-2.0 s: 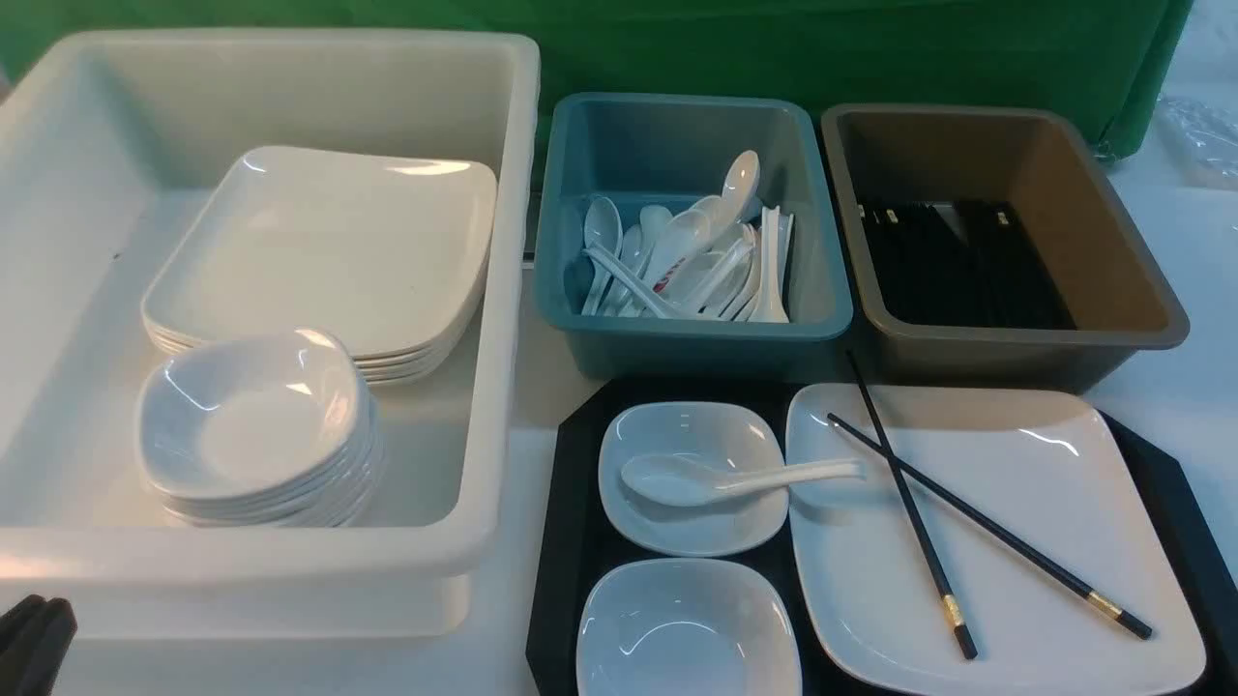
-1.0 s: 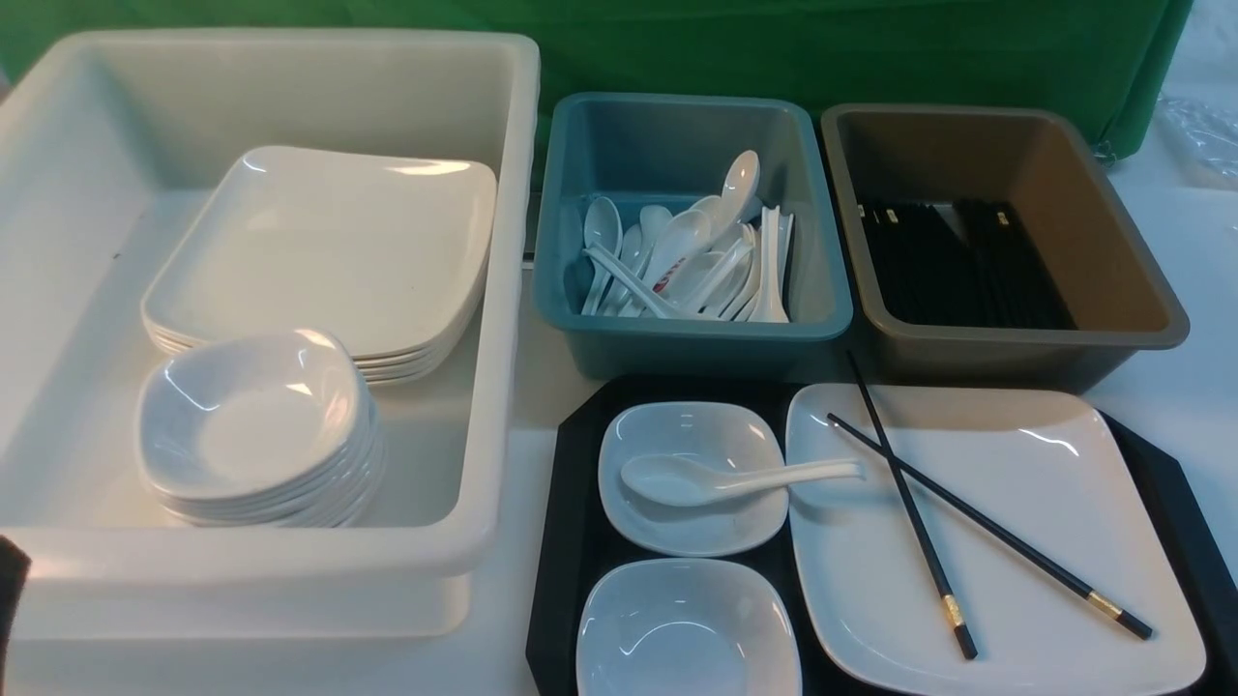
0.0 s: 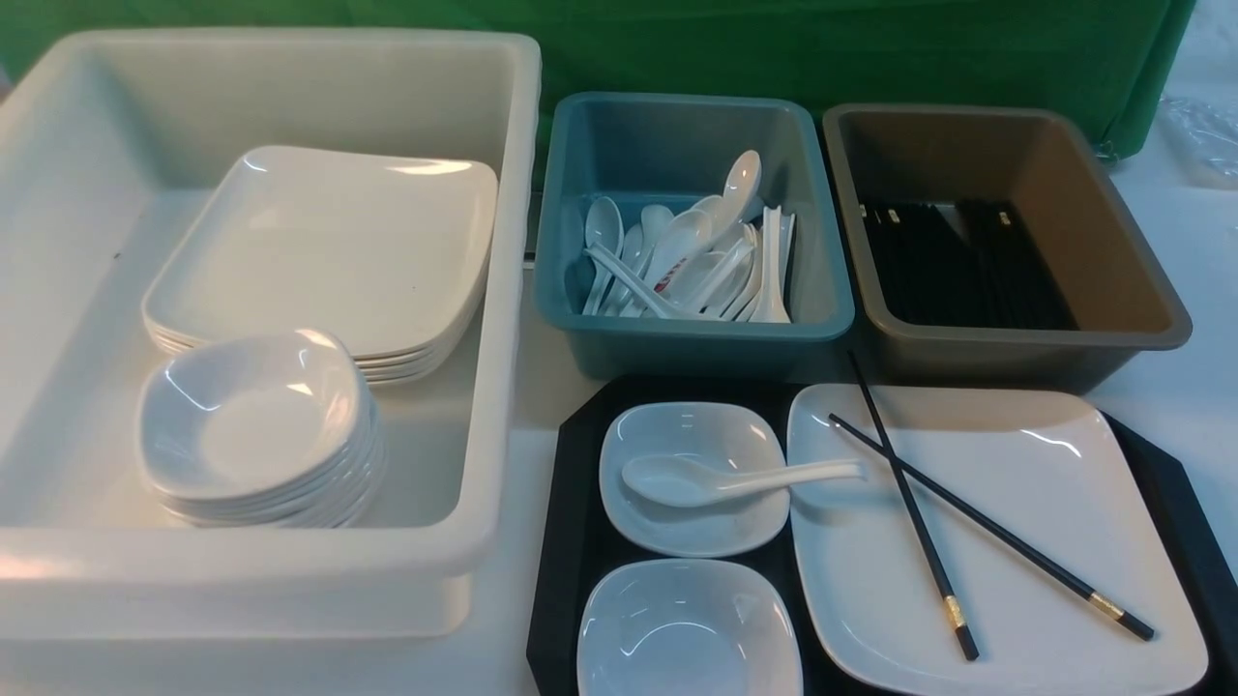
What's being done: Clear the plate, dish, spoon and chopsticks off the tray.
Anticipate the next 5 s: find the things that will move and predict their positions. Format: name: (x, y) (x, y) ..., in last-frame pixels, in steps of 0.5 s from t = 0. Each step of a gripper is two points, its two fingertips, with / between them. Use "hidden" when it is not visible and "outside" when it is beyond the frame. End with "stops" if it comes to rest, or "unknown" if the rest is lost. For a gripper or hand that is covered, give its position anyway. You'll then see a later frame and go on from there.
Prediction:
black chopstick with gold band: (911, 507) (911, 507) (911, 507) (936, 513) (978, 524) (1000, 481) (996, 232) (968, 177) (966, 241) (967, 257) (967, 257)
black chopstick with gold band: (988, 524) (988, 524) (988, 524) (998, 535) (1013, 553) (1038, 526) (1026, 284) (986, 220) (981, 259) (983, 269) (983, 269)
robot's left gripper: outside (191, 394)/(194, 394) (192, 395)/(195, 394) (190, 385)/(193, 385) (189, 377)/(192, 377) (186, 358)/(189, 358) (185, 348)/(188, 348) (197, 368)/(199, 368) (201, 380)/(204, 380) (131, 52)/(131, 52) (622, 301)/(623, 301)
robot's right gripper: outside (1150, 522)/(1162, 520) (911, 507)/(986, 479) (903, 510)/(948, 493) (955, 564)/(963, 561) (979, 505)/(987, 501) (975, 249)/(984, 248) (954, 162)/(962, 163) (930, 198)/(992, 209) (1103, 29)/(1112, 30) (1224, 608)/outside

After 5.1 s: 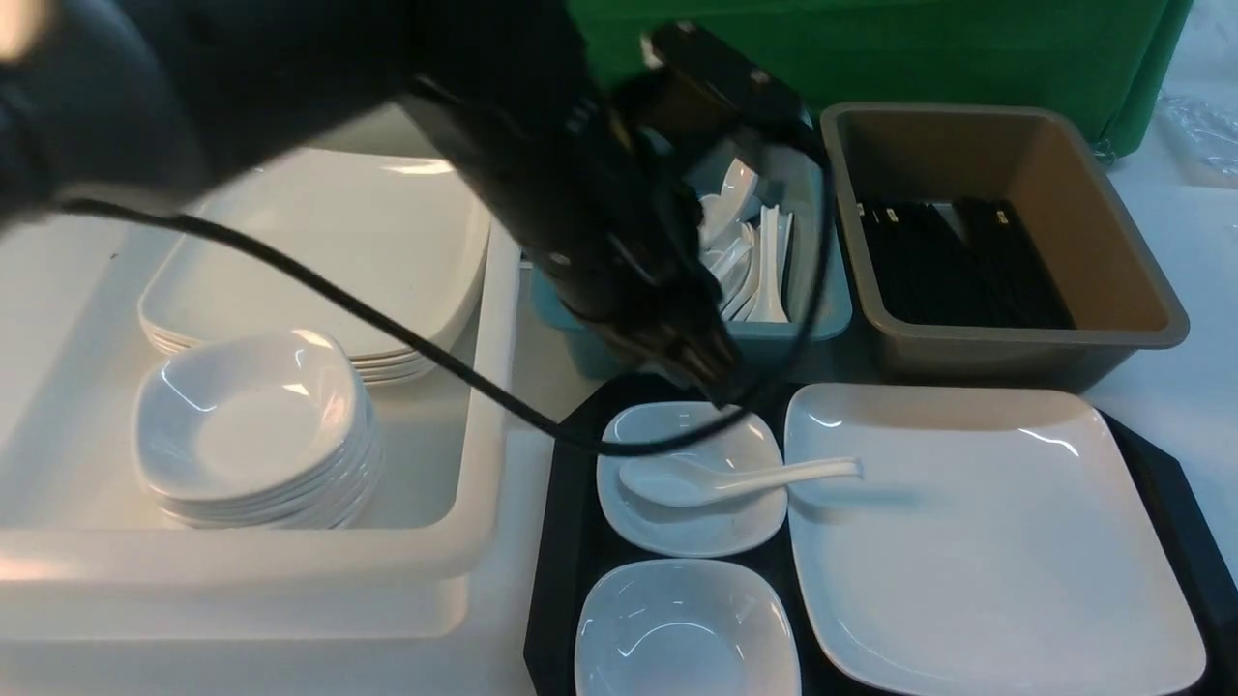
white soup spoon: (735, 479) (735, 479) (733, 483) (731, 441) (714, 210) (684, 220) (693, 253) stops
robot's left gripper: (697, 362)/(698, 363) (861, 406)/(881, 453) (832, 435)/(862, 517) (846, 426)/(851, 435) (852, 54)/(861, 62) (695, 99)/(715, 107) (626, 201)/(667, 216) (653, 489)/(656, 492) (599, 531)/(649, 586) (598, 539)/(642, 598) (635, 549)/(669, 612)
robot's right gripper: outside outside outside outside (1188, 554)/(1207, 546) (1123, 526)/(1128, 522) (1118, 538)/(1124, 535) (1136, 630)/(1141, 625) (1136, 601)/(1141, 596) (1136, 588)/(1141, 584) (1136, 588)/(1141, 584)

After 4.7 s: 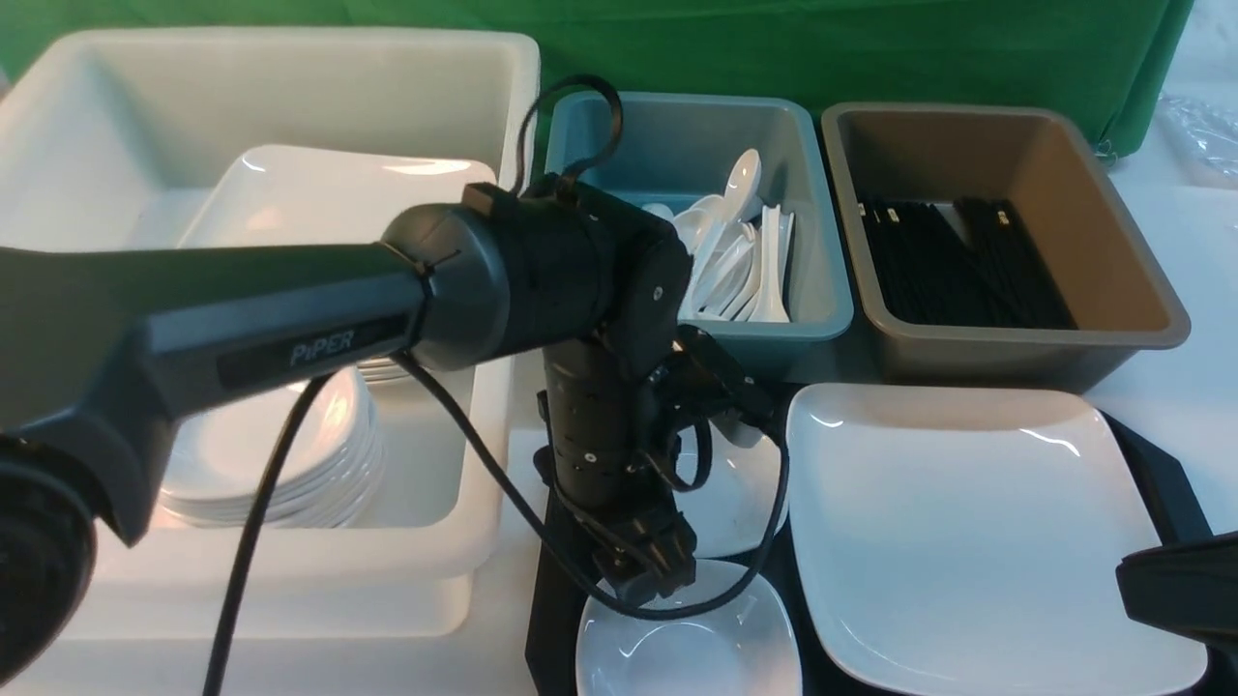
small white dish: (689, 642) (689, 644) (687, 653) (687, 615) (551, 403) (416, 191) (290, 284) (222, 389) (234, 399) (244, 408) (244, 408)
robot's left gripper: (608, 536)/(643, 596) (630, 553)/(663, 616) (627, 608)/(645, 635) (659, 528)/(660, 531) (691, 469)/(694, 472) (371, 127)/(374, 126) (115, 326)/(117, 324) (102, 400)/(152, 369) outside/(36, 201) (664, 406)/(665, 407) (688, 483)/(719, 557)
robot's right gripper: (1136, 588)/(1141, 584) (1136, 588)/(1141, 583) (1136, 584)/(1141, 580) (1150, 552)/(1154, 548) (1182, 527)/(1185, 523) (950, 414)/(952, 410) (685, 408)/(688, 403) (686, 418)/(689, 413) (1037, 264)/(1042, 259) outside outside

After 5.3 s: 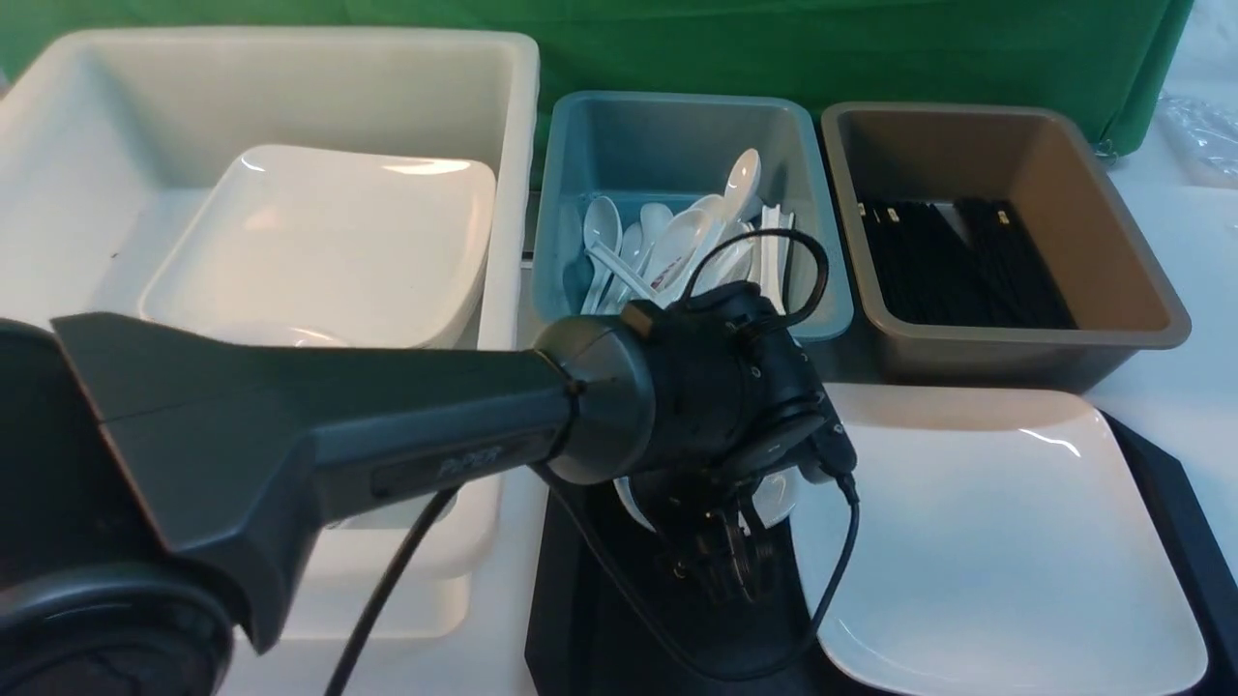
small white dish: (704, 462) (687, 410) (693, 441) (594, 308) (183, 244) (237, 390) (238, 404) (238, 404) (238, 404) hidden hidden
robot's left gripper: (655, 477)/(684, 559) (681, 497)/(684, 506) (739, 485)/(741, 488) (684, 204)/(687, 207) (257, 250)/(260, 252) (305, 347)/(337, 362) (494, 226)/(535, 240) (787, 427)/(789, 428) (763, 406)/(816, 428) (767, 421)/(841, 450) (773, 414)/(841, 437)
robot's right gripper: outside outside outside (1201, 426)/(1205, 423) (724, 349)/(728, 346) (666, 393)/(670, 389) (1018, 283)/(1023, 280) outside outside outside outside

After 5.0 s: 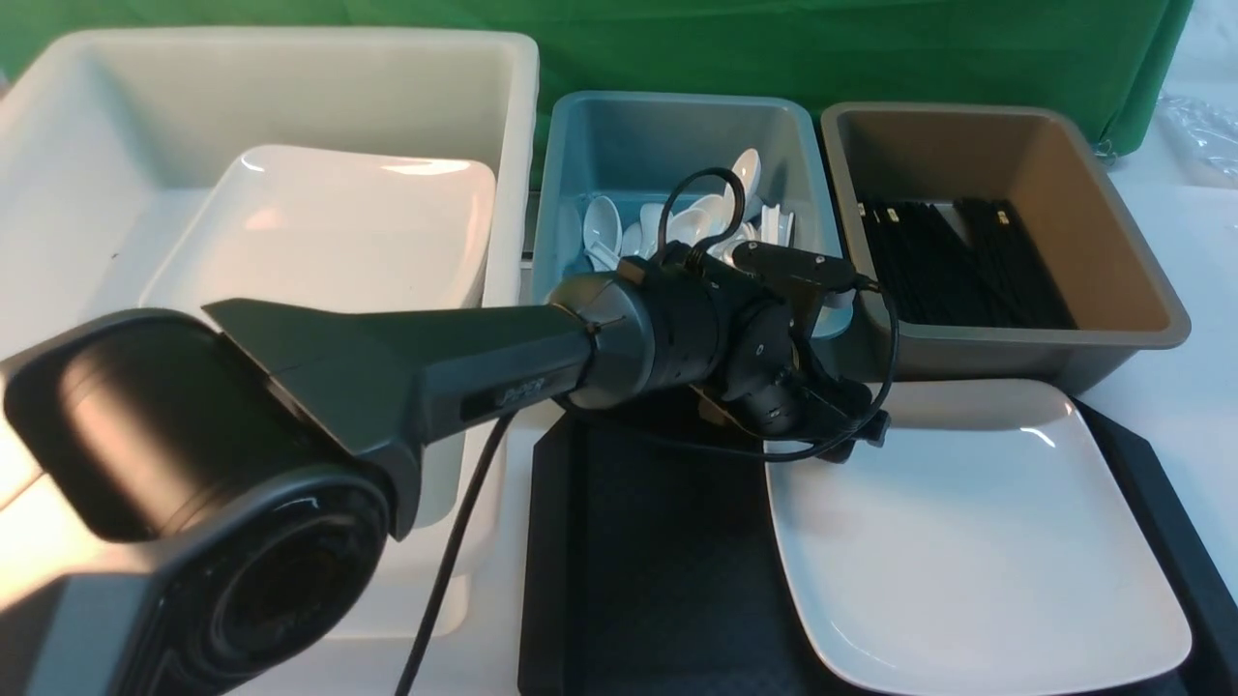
large white square plate: (969, 534) (983, 541) (963, 541) (932, 553) (890, 599) (900, 607) (904, 606) (909, 606) (914, 598) (919, 563) (898, 532)
robot's left gripper: (773, 414)/(841, 437) (797, 421)/(815, 426) (794, 377)/(801, 380) (768, 383)/(774, 386) (702, 464)/(710, 467) (702, 476)/(716, 481) (679, 477)/(740, 489) (710, 491)/(753, 497) (738, 496)/(754, 498) (763, 408)/(768, 409) (769, 335)/(772, 335)

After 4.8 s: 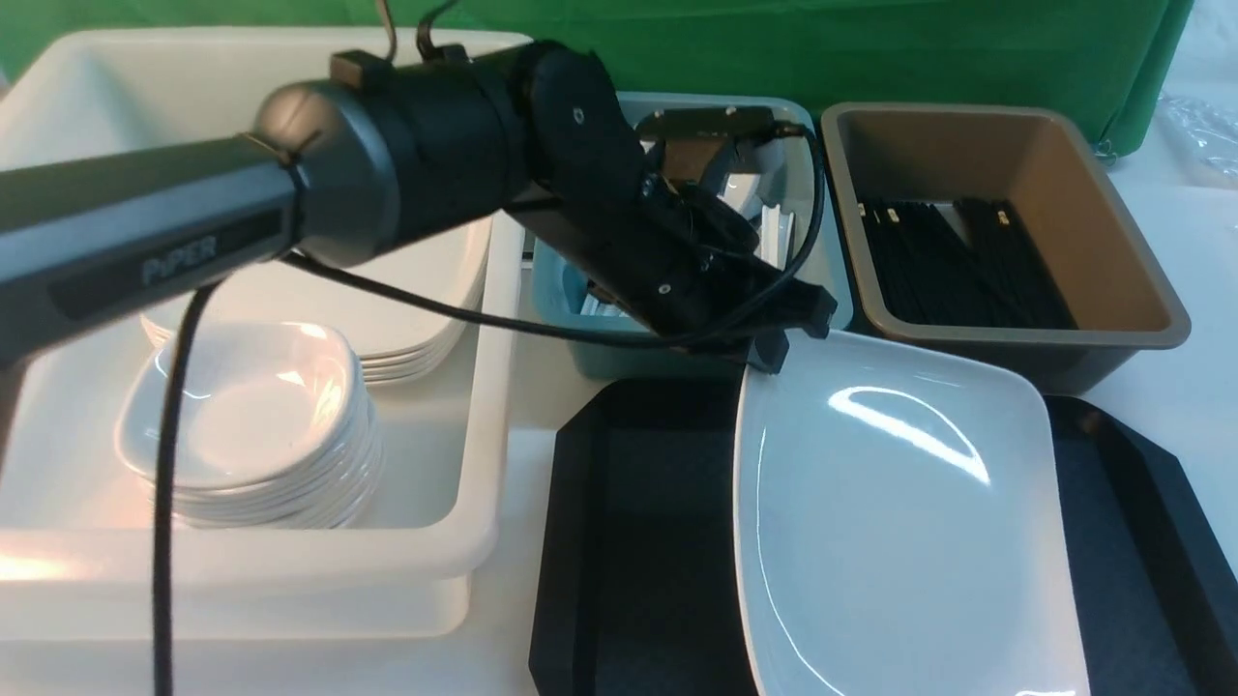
large white square plate: (905, 536) (888, 526) (857, 497) (828, 476) (805, 460) (807, 427) (789, 259) (473, 79) (286, 67) (245, 124) (309, 155)
robot's left gripper: (769, 348)/(772, 349) (763, 338)/(765, 339) (752, 299)/(755, 300) (736, 278)/(739, 279) (721, 254)/(724, 256) (716, 212)/(720, 214) (649, 30)/(653, 31) outside outside (16, 57)/(20, 52) (125, 104)/(129, 100)
robot's right gripper: outside outside outside outside outside outside outside (1079, 230)/(1082, 228) (805, 251)/(808, 247) (740, 216)/(743, 213) (737, 227)/(740, 224)

